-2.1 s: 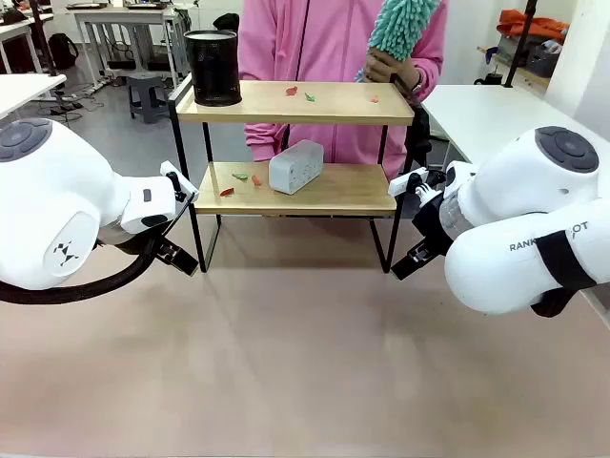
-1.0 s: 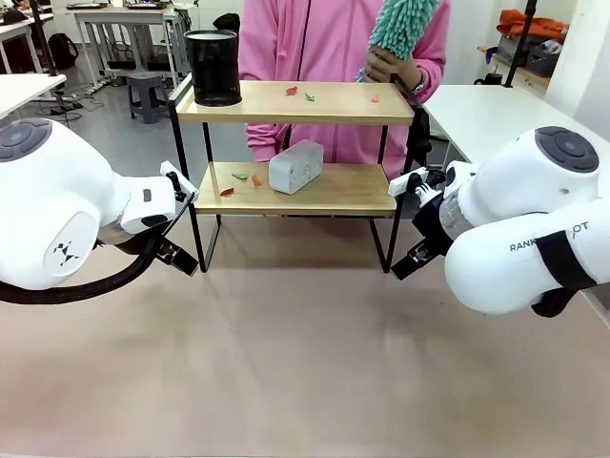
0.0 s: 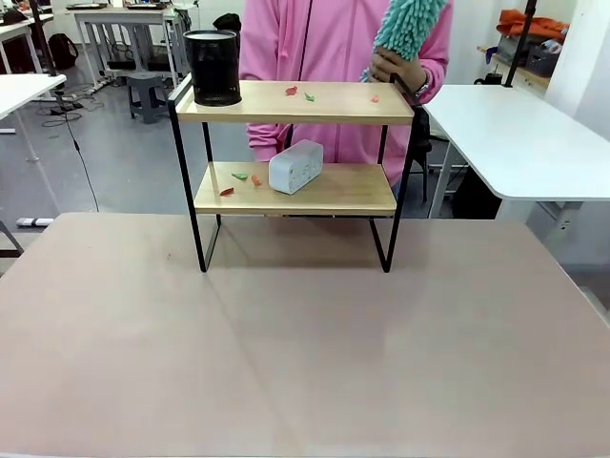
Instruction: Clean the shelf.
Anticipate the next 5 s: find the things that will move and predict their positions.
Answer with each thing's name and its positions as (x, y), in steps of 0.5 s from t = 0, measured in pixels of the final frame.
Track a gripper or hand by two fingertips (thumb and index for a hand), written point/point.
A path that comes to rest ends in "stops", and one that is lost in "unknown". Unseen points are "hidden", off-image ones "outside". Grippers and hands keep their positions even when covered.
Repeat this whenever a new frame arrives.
teal microfiber duster: (414, 17) (437, 41) (478, 112) (479, 116) (480, 119) (482, 121) (483, 122) (484, 123) (483, 123) (484, 126) (484, 130)
hand on the right: (396, 50)/(376, 49) (417, 65)/(396, 67) (444, 92)/(429, 107) (449, 92)/(433, 107) (455, 92)/(438, 107) (457, 92)/(440, 107) (458, 92)/(441, 108) (459, 92)/(442, 108) (459, 92)/(442, 108) (457, 116)/(441, 129) (452, 157)/(439, 166)
robot's right gripper: outside outside outside outside outside (589, 186)/(606, 126) (546, 175)/(561, 113) (509, 165)/(516, 106) (497, 150)/(499, 127) (497, 147)/(498, 129) (495, 145)/(496, 139)

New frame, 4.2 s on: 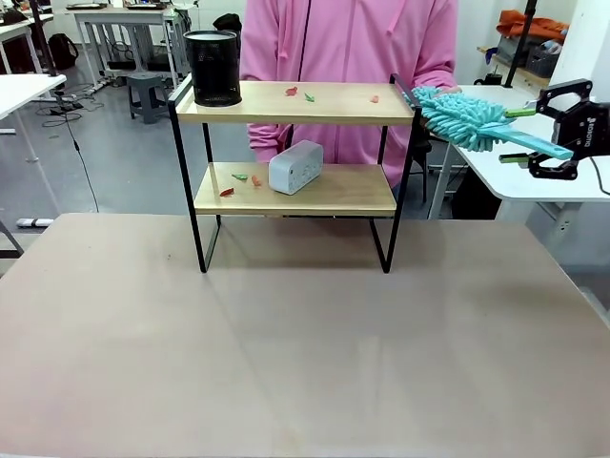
teal microfiber duster: (483, 123) (484, 127) (485, 131) (497, 144) (558, 192) (583, 213) (584, 216) (583, 217) (583, 217) (570, 190) (538, 123)
black mesh pen holder: (214, 68) (214, 68) (214, 68) (214, 68) (214, 68) (214, 68) (214, 68) (247, 57) (287, 43) (313, 36) (316, 41)
hand on the left: outside outside outside outside outside outside (285, 115)/(294, 126) (302, 87)/(296, 87) (324, 50)/(299, 38) (334, 28)/(303, 12) (328, 27)/(311, 19)
hand on the right: (459, 92)/(442, 108) (455, 132)/(440, 144) (450, 173)/(438, 180) (446, 206)/(437, 209) outside (385, 188)/(384, 198) (390, 188)/(388, 201) (394, 196)/(394, 210) (399, 206)/(400, 220) (399, 210)/(402, 224) (394, 205)/(396, 218)
robot's right gripper: (496, 139)/(497, 137) (497, 140)/(497, 137) (494, 149)/(494, 142) (503, 149)/(504, 142) outside outside outside outside outside outside outside

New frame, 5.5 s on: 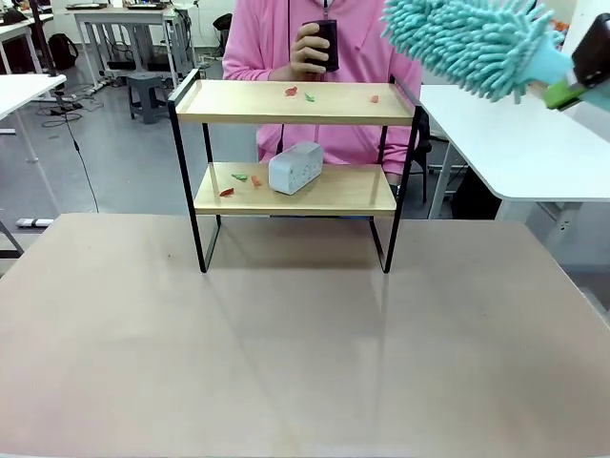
teal microfiber duster: (505, 55) (476, 55) (446, 54) (425, 65) (410, 85) (377, 82) (318, 93) (348, 128) (426, 160) (504, 192) (581, 224)
black mesh pen holder: (319, 46) (336, 35) (353, 25) (360, 20) (362, 19) (363, 21) (365, 23) (368, 27) stops
red paper scrap: (292, 91) (292, 91) (292, 91) (292, 91) (292, 91) (292, 91) (239, 105) (270, 294) stops
green paper scrap: (310, 97) (310, 97) (310, 97) (310, 97) (310, 97) (310, 97) (252, 112) (279, 272) stops
orange paper scrap: (375, 98) (375, 98) (375, 98) hidden hidden hidden hidden (267, 278) stops
hand on the left: (322, 26)/(318, 27) (338, 17)/(336, 16) (354, 8)/(353, 5) (361, 7)/(362, 3) (362, 10)/(365, 7) (363, 11)/(366, 9) (364, 11)/(367, 10) (369, 13)/(373, 10) stops
hand on the right: (389, 200)/(390, 213) (395, 207)/(397, 220) (401, 213)/(404, 226) (403, 215)/(407, 229) (403, 215)/(407, 228) (403, 214)/(407, 227) (403, 213)/(407, 226) (403, 210)/(408, 220) stops
robot's right gripper: (550, 105)/(544, 103) (551, 101)/(545, 99) (485, 93)/(479, 91) (441, 107)/(434, 106) (434, 123)/(427, 122) (402, 121)/(395, 120) (359, 129)/(353, 126) (447, 160)/(447, 156) (487, 134)/(488, 128) outside outside

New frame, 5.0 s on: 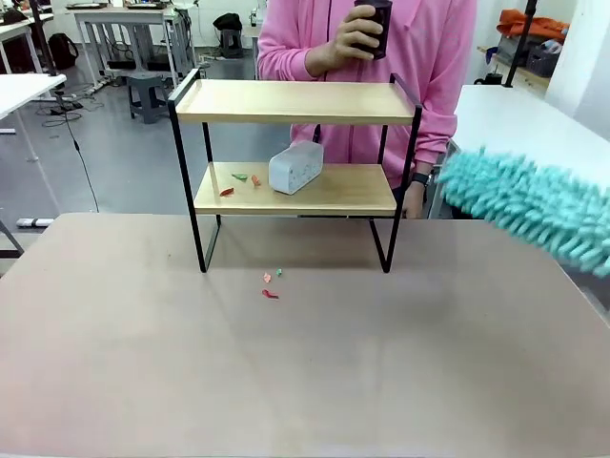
teal microfiber duster: (581, 224) (581, 224) (581, 224) (581, 224) (581, 224) (554, 224) (485, 225) (416, 225) (384, 220) (369, 203) (346, 193)
black mesh pen holder: (370, 29) (297, 45) (236, 60) (230, 65) stops
white rounded box: (295, 167) (295, 167) (295, 167) (295, 167) (294, 166) hidden hidden (324, 18) (328, 17) (346, 14) (360, 12)
hand on the left: (371, 14)/(375, 11) (314, 33)/(283, 18) (268, 48)/(220, 27) (290, 86)/(263, 78) (319, 148)/(281, 138) outside outside (311, 19)/(336, 25) (314, 17)/(340, 23) (333, 14)/(359, 20) (347, 11)/(374, 18)
hand on the right: (403, 210)/(408, 219) (404, 209)/(408, 218) (404, 208)/(409, 218) (403, 208)/(408, 218) (398, 203)/(401, 215) (391, 196)/(393, 208) (390, 194)/(391, 207) (388, 192)/(390, 205) (390, 193)/(391, 205) (399, 199)/(402, 211) (405, 204)/(408, 216)
robot's right gripper: outside outside outside outside outside outside (554, 286)/(552, 282) (434, 273)/(430, 271) (433, 264)/(429, 262) (409, 230)/(404, 227) (359, 235)/(354, 233)

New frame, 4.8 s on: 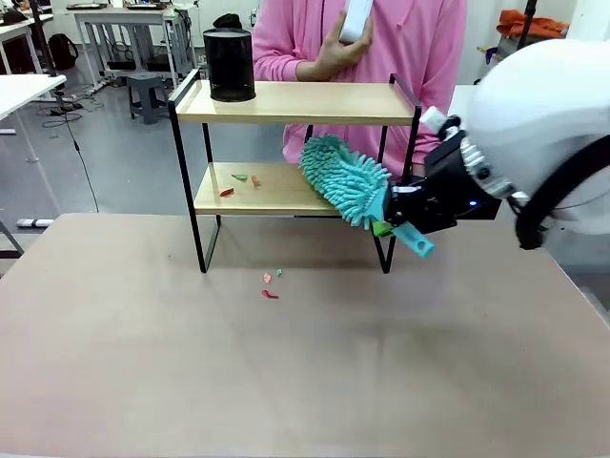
teal microfiber duster: (359, 193) (326, 193) (302, 196) (295, 201) (311, 194) (362, 185) (450, 191) (537, 196) (553, 200) (522, 201) (491, 203)
white rounded box: (357, 12) (365, 12) (370, 11) (372, 11) (370, 12) stops
green paper scrap: (240, 177) (240, 177) (231, 180) (215, 201) (222, 255) stops
orange paper scrap: (255, 180) (254, 180) (243, 185) (225, 211) (223, 279) stops
red paper scrap: (227, 192) (227, 192) (222, 194) (213, 199) stops
hand on the left: (344, 11)/(371, 18) (351, 11)/(378, 19) (357, 11)/(384, 19) (360, 11)/(387, 18) (358, 10)/(385, 17) (354, 10)/(381, 18) stops
robot's right gripper: (379, 235)/(374, 233) (343, 234)/(338, 233) (323, 235)/(318, 233) (335, 246)/(331, 245) (377, 250)/(376, 249) (415, 248)/(415, 246) (534, 214)/(538, 210) outside outside outside (561, 249)/(561, 242)

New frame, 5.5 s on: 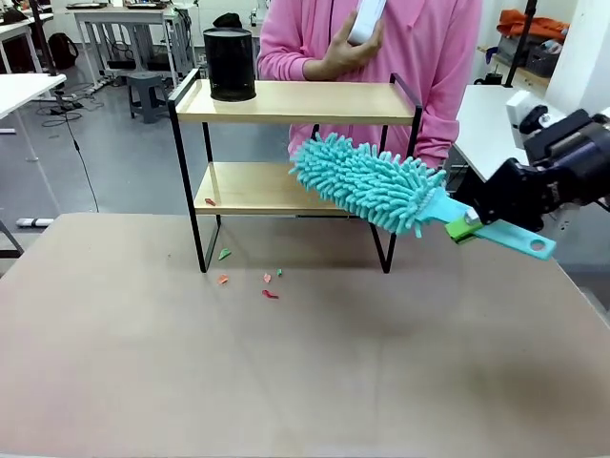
teal microfiber duster: (407, 196) (390, 195) (321, 182) (299, 182) (298, 197) (303, 214) (330, 222) (430, 206) (555, 194) (602, 208) (604, 218)
red paper scrap: (210, 201) (210, 201) (210, 201) (210, 201) (227, 228) (249, 262) (263, 282) stops
robot's right gripper: (451, 240)/(448, 236) (428, 238)/(425, 235) (353, 222)/(349, 220) (320, 217)/(315, 215) (306, 227)/(301, 225) (323, 250)/(318, 247) (387, 249)/(384, 245) (511, 262)/(514, 257) outside outside outside

